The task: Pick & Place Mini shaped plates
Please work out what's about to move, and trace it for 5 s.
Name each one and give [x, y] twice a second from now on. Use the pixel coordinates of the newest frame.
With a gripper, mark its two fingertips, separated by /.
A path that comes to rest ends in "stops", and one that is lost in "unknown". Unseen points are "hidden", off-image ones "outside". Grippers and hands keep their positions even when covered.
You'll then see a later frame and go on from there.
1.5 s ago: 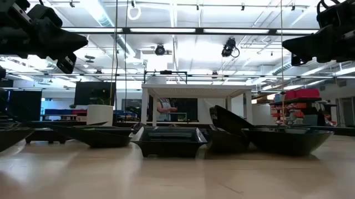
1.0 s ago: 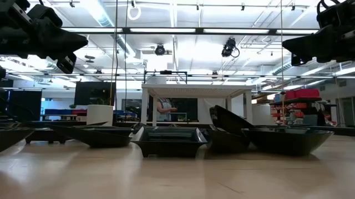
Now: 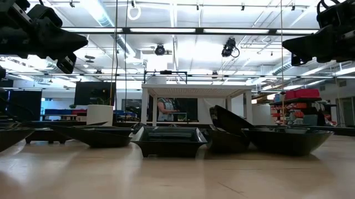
robot's left gripper: [88, 42]/[86, 40] [88, 42]/[86, 40] [88, 42]/[86, 40] [88, 42]/[86, 39] [93, 46]/[92, 43] stops
robot's right gripper: [285, 45]/[283, 46] [285, 45]/[283, 46] [285, 28]/[283, 29] outside [264, 22]/[262, 24] [226, 37]/[226, 40] [234, 66]/[236, 72] [234, 71]/[238, 79] [216, 58]/[216, 69] [218, 83]/[219, 89] [240, 113]/[237, 110]

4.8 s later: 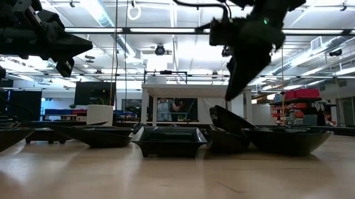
mini round black bowl: hidden hidden hidden hidden [203, 46] [213, 63] hidden hidden hidden hidden hidden
robot's right gripper: [232, 99]/[229, 100] [241, 123]/[240, 121] [244, 131]/[243, 128] [241, 127]/[241, 127] [220, 77]/[220, 77] [214, 53]/[214, 53] [220, 82]/[220, 82] [223, 85]/[224, 84] [216, 66]/[218, 64] [241, 67]/[237, 71] [287, 118]/[286, 115]

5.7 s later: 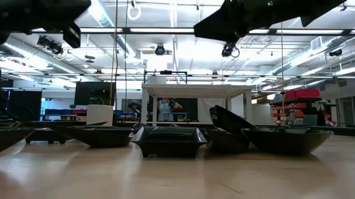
mini square black dish: [100, 133] [100, 133] [100, 133] [100, 133] [100, 133] [100, 133] [103, 132] [101, 101] [123, 31] [150, 36] [168, 60]
robot's left gripper: [97, 6]/[96, 5] [98, 50]/[97, 48] [110, 85]/[106, 86] [88, 115]/[79, 119] [89, 124]/[83, 127] [89, 127]/[84, 131] [89, 128]/[89, 128] [92, 90]/[92, 90] [122, 25]/[122, 25] [150, 32]/[150, 32] [171, 58]/[172, 58]
robot's right gripper: [195, 30]/[196, 35] [201, 46]/[200, 48] [197, 33]/[197, 38] [197, 32]/[198, 39] [198, 31]/[198, 38] [198, 31]/[198, 38] [198, 32]/[198, 38] outside outside outside outside

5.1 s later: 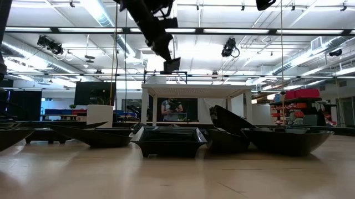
mini square black dish: [172, 65] [175, 72] [173, 84] hidden hidden hidden hidden hidden hidden hidden hidden
robot's left gripper: [171, 63]/[172, 63] [173, 71]/[173, 71] [171, 83]/[171, 83] [171, 89]/[171, 89] [170, 88]/[171, 90] [172, 79]/[172, 83] [155, 49]/[154, 52] [103, 49]/[102, 44] [95, 80]/[93, 76] [103, 79]/[103, 75] [103, 72]/[102, 68]
robot's right gripper: outside outside outside outside outside outside outside outside [152, 79]/[159, 82] [149, 123]/[158, 124] [149, 123]/[159, 124]

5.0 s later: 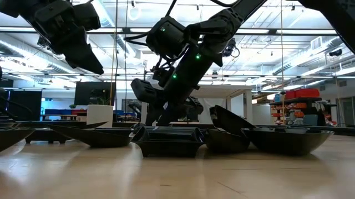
mini shallow pointed black plate: [143, 129] [141, 129] [135, 129] [159, 103] [184, 77] [198, 65] [197, 74] [198, 80] [200, 84] stops
robot's left gripper: [103, 72]/[102, 68] [102, 68]/[100, 63] [104, 67]/[102, 62] [105, 67]/[103, 62] [106, 66]/[105, 62] [109, 62]/[109, 57] [109, 63]/[108, 58] [107, 62]/[105, 57] [107, 61]/[105, 56] [110, 54]/[109, 48] [111, 54]/[110, 49]
robot's right gripper: [149, 123]/[159, 124] [148, 124]/[158, 126] [150, 130]/[151, 130] [148, 119]/[148, 120] [184, 59]/[184, 59] [204, 62]/[204, 62] [207, 74]/[207, 74] [206, 77]/[212, 78] [200, 64]/[212, 66] [203, 51]/[210, 51] [207, 65]/[211, 65]

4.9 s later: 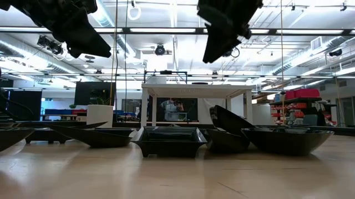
robot's right gripper: [206, 62]/[211, 62] [198, 71]/[200, 72] [198, 82]/[199, 82] [198, 82]/[198, 82] [198, 84]/[198, 84] [194, 85]/[194, 85] [195, 74]/[195, 74] [267, 56]/[267, 56] [268, 114]/[270, 112] [259, 129]/[262, 126] [268, 130]/[269, 130]

